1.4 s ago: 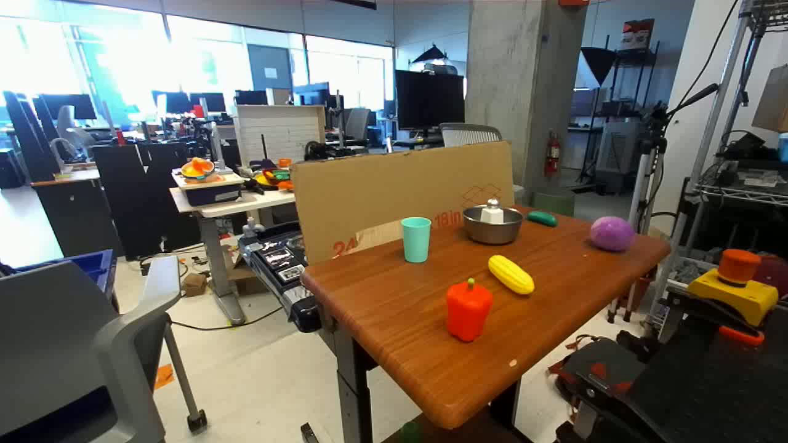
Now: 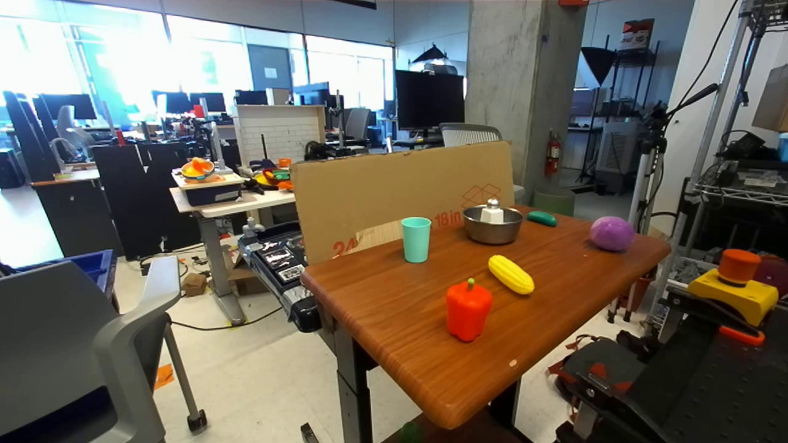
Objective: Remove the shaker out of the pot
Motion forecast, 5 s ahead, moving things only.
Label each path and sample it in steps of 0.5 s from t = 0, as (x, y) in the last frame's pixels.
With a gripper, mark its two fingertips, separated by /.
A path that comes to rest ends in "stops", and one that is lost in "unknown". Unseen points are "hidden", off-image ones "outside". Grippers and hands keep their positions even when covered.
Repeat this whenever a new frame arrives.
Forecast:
white shaker with silver cap: (491, 220) (491, 220) (491, 220) (491, 220) (491, 220) (491, 220) (491, 220) (491, 220) (497, 212) (514, 191) (553, 189)
gripper: outside (666, 48)/(633, 27) (604, 92)/(563, 82) (566, 124)/(524, 119) (544, 152)/(503, 151) (536, 175)/(496, 179) (525, 191)/(487, 198) (508, 202)/(481, 208) (506, 207)/(493, 212) (516, 171)/(503, 175) (568, 173)/(555, 177)

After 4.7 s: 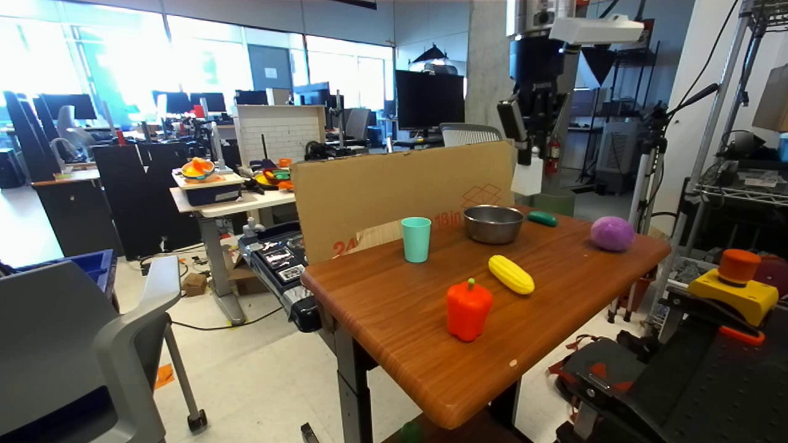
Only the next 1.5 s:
white shaker with silver cap: (528, 175) (560, 203) (566, 231) (571, 250)
gripper: (538, 160)/(526, 164) (572, 190)/(559, 195) (576, 219)/(564, 224) (582, 234)/(568, 240)

